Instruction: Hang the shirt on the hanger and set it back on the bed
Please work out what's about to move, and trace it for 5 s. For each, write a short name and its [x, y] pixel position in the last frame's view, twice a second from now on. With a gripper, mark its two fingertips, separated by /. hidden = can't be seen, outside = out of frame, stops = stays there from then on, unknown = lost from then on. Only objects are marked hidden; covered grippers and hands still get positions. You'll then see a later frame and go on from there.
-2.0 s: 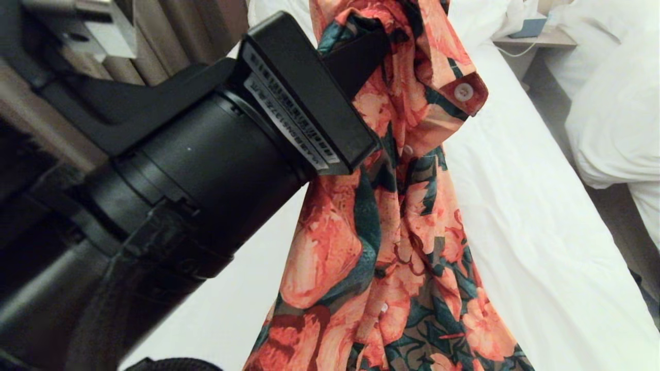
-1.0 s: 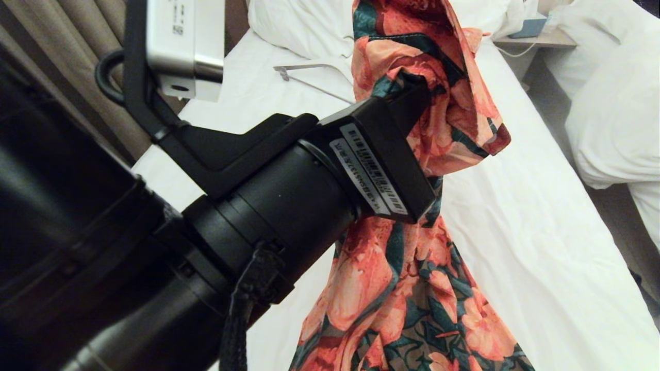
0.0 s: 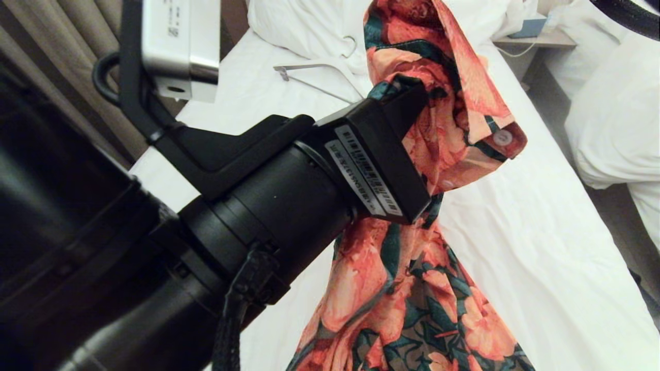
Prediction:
orange floral shirt: [412, 214] [401, 215] [388, 216] [372, 216] [382, 216] [391, 218] [399, 220] [408, 221] [420, 212] [416, 204] [419, 196]
thin cream hanger: hidden hidden hidden hidden hidden hidden hidden [457, 77] [467, 72] [468, 66] [475, 62]
robot's left gripper: [420, 102]/[426, 100] [422, 112]/[427, 111] [383, 107]/[387, 107] [343, 90]/[354, 88] [311, 88]/[369, 76] [239, 42]/[273, 22] [213, 13]/[214, 13] [214, 26]/[215, 25] [212, 22]/[213, 22] [207, 16]/[208, 16] [210, 16]/[211, 16]

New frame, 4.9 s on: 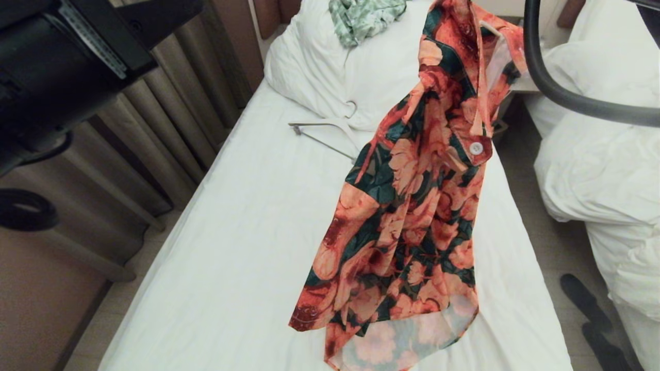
orange floral shirt: [415, 198] [430, 192] [446, 185] [460, 180] [463, 180] [466, 180] [466, 180] [469, 180] [477, 177] [485, 173] [485, 173]
thin cream hanger: [470, 62] [487, 63] [504, 63] [518, 65] [517, 68] [517, 72] [517, 72] [523, 72] [537, 72] [545, 72] [543, 73]
robot's left gripper: [208, 16]/[209, 15] [219, 24]/[220, 24] [248, 69]/[249, 69] [311, 155]/[324, 158] [350, 195]/[390, 221] [363, 209]/[412, 240] [378, 224]/[397, 237] [371, 201]/[372, 201] [368, 205]/[369, 206] [361, 207]/[362, 208] [359, 208]/[360, 208]

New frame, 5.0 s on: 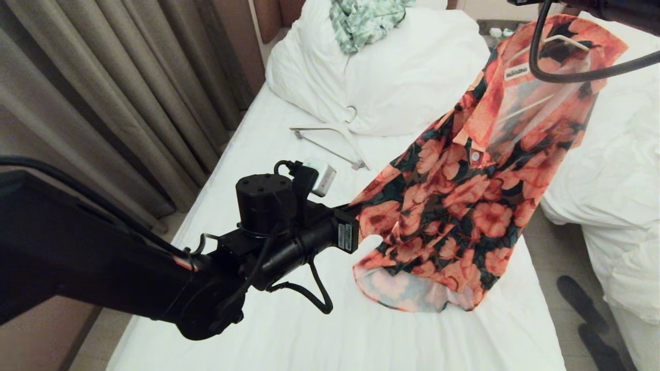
orange floral shirt: [485, 173] [475, 176] [466, 179] [450, 186] [441, 190] [447, 182] [447, 165] [454, 148] [456, 148] [454, 151] [452, 163]
thin cream hanger: [543, 73] [530, 76] [517, 79] [488, 94] [470, 105] [476, 91] [478, 72] [489, 57] [491, 58] [489, 61] [480, 79]
robot's left gripper: [359, 208]/[360, 208] [343, 194]/[353, 198] [265, 153]/[295, 159] [197, 131]/[200, 131] [179, 121]/[180, 121] [173, 115]/[174, 115] [170, 109]/[170, 109] [169, 108]/[169, 108] [168, 106]/[169, 106] [173, 105]/[174, 105] [213, 109]/[214, 109]
robot's right gripper: outside outside outside [458, 1]/[462, 0] [443, 6]/[447, 5] outside outside outside outside outside outside

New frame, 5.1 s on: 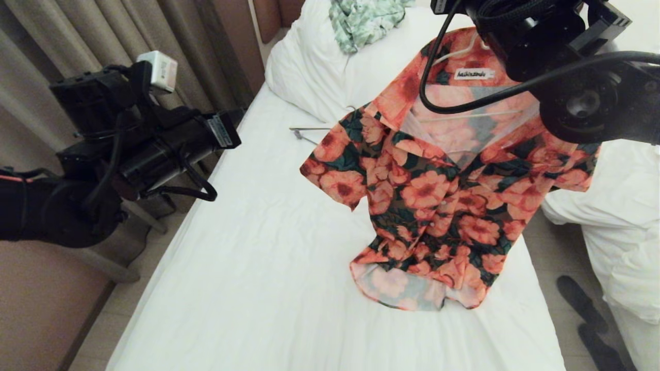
orange floral shirt: [451, 168] [455, 176] [449, 182] [441, 188] [433, 194] [430, 196] [430, 196] [429, 196] [428, 198] [431, 215] [432, 229]
thin cream hanger: [476, 86] [479, 98] [463, 106] [446, 114] [429, 122] [424, 125] [430, 128] [437, 130] [436, 135] [424, 143] [412, 153]
robot's left gripper: [241, 115]/[242, 115] [329, 145]/[330, 145] [355, 166]/[391, 165] [354, 171]/[404, 170] [345, 162]/[400, 161] [355, 163]/[382, 162] [342, 151]/[344, 151] [300, 144]/[301, 144] [310, 167]/[312, 167] [280, 161]/[307, 162] [222, 136]/[226, 136]
robot's right gripper: outside outside outside [428, 3]/[432, 3] [405, 17]/[409, 17] [397, 24]/[401, 24] [411, 25]/[414, 25] [441, 23]/[445, 23] [427, 38]/[431, 38] [421, 49]/[425, 49] [403, 70]/[406, 70]

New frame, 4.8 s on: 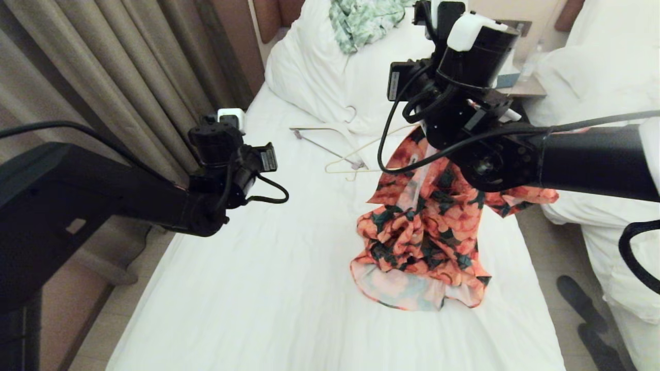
orange floral shirt: [433, 225] [430, 236] [426, 247] stops
thin cream hanger: [417, 147] [406, 161] [396, 174] [375, 178] [371, 187] [390, 211] [408, 236] [416, 245] stops
robot's left gripper: [247, 147]/[269, 146] [200, 123]/[201, 123] [201, 118]/[202, 118] [207, 117]/[208, 117] [202, 114]/[202, 114] [201, 112]/[202, 111] [202, 113]/[203, 112] [180, 114]/[181, 114] [142, 170]/[143, 170] outside outside
robot's right gripper: [412, 63]/[415, 63] [407, 79]/[410, 80] [426, 103]/[429, 104] [403, 108]/[405, 109] [396, 116]/[400, 117] [426, 185]/[432, 185] [405, 206]/[432, 205] [435, 232]/[437, 232] [495, 249]/[496, 249] outside outside

